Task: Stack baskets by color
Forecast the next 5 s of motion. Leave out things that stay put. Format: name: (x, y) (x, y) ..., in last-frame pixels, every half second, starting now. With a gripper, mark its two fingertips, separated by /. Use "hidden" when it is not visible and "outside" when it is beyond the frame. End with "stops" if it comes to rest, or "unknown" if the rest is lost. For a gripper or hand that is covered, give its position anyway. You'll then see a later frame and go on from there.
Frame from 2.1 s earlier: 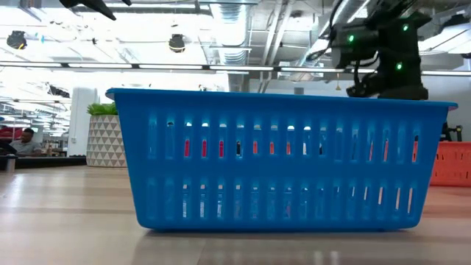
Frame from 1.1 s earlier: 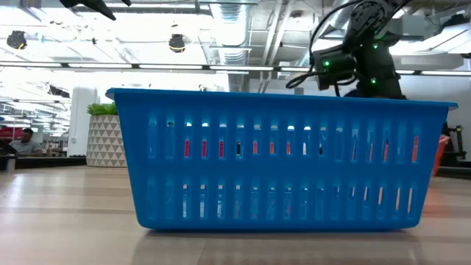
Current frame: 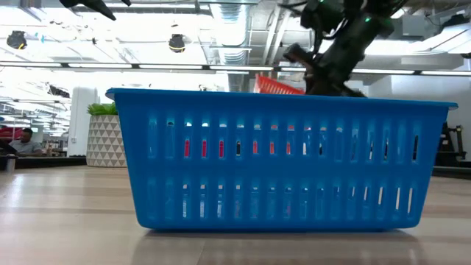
orange plastic basket: (288, 100) (277, 105) (274, 121) (271, 132) (267, 144) (265, 153) (262, 153) stops
robot's right gripper: (297, 117)/(298, 117) (289, 121)/(290, 121) (289, 124)/(297, 129) (293, 109)/(309, 119) (300, 101)/(314, 111) (315, 112)/(331, 122) (273, 130)/(290, 143) (270, 140)/(284, 148) (289, 108)/(302, 115) (332, 96)/(346, 105) (452, 85)/outside

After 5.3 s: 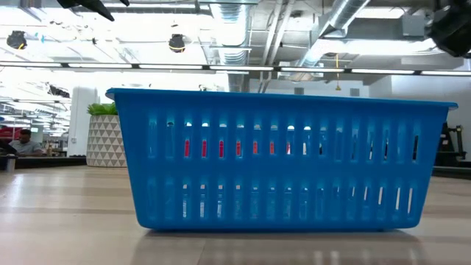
blue plastic basket: hidden hidden hidden hidden hidden (465, 164) (427, 162) (375, 160) (342, 160) stops
robot's right gripper: outside outside outside outside outside outside (438, 146)/(441, 145) (355, 150)/(359, 150) (340, 145)/(353, 147) (291, 84)/(303, 94) (297, 73)/(293, 91)

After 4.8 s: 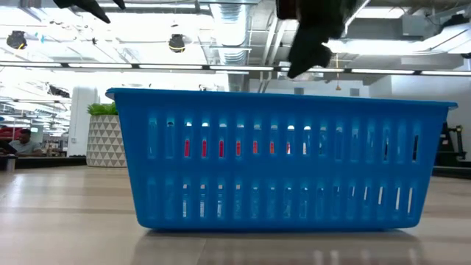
blue plastic basket: (280, 160) (280, 160) (282, 160) (292, 143) (307, 116) (318, 110) (326, 135) (328, 153) (327, 158) stops
blue plastic basket: (339, 160) (339, 160) (339, 160) (339, 160) (339, 160) (337, 160) (333, 160) (329, 160) stops
robot's left gripper: (111, 24)/(124, 12) (111, 24)/(123, 11) (110, 24)/(123, 12) (110, 24)/(122, 12) (110, 24)/(122, 12) (109, 25)/(122, 12) (109, 25)/(122, 12) (107, 26)/(121, 13) (102, 27)/(116, 15) stops
robot's right gripper: (289, 65)/(291, 80) (296, 104)/(288, 119) (305, 152)/(290, 160) (302, 143)/(302, 144) (302, 74)/(302, 74) (351, 104)/(351, 104) (350, 132)/(351, 132) (348, 148)/(355, 148) (317, 101)/(333, 108) (232, 13)/(241, 35) (114, 2)/(131, 28)

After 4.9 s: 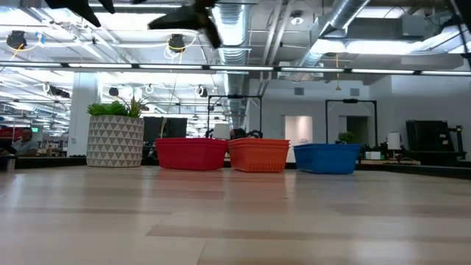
blue plastic basket: hidden hidden hidden hidden hidden (15, 144) (98, 115) (203, 79) (292, 58) (316, 97) (326, 122)
robot's right gripper: (138, 0)/(152, 26) (54, 49)/(80, 72) (20, 70)/(56, 93) (2, 86)/(49, 111) outside/(38, 140) (20, 151)/(59, 162) (83, 144)/(84, 144) (206, 50)/(206, 50) (310, 47)/(310, 47) (323, 90)/(323, 90) (316, 117)/(316, 117)

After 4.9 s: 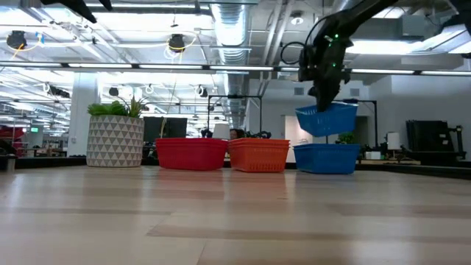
blue plastic basket: (327, 119) (322, 135) (327, 139) (327, 144) (327, 149) (327, 155) stops
robot's left gripper: (97, 24)/(111, 13) (96, 25)/(111, 14) (96, 25)/(111, 14) (96, 25)/(111, 14) (108, 19)/(121, 8) outside (110, 3)/outside (115, 20)/outside (114, 19)/outside (117, 24)/outside (121, 45)/(104, 19)
robot's right gripper: (318, 114)/(317, 114) (314, 129)/(313, 129) (318, 133)/(317, 134) (319, 134)/(315, 136) (301, 69)/(300, 71) outside outside (356, 11)/(350, 28) (345, 26)/(339, 41) (359, 17)/(353, 32) (361, 50)/(357, 64)

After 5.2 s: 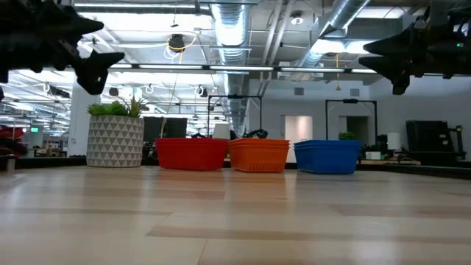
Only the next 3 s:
robot's left gripper: (122, 54)/(103, 27) (117, 59)/(96, 32) stops
robot's right gripper: (361, 49)/(358, 62) (360, 63)/(357, 75) (359, 79)/(357, 90) stops

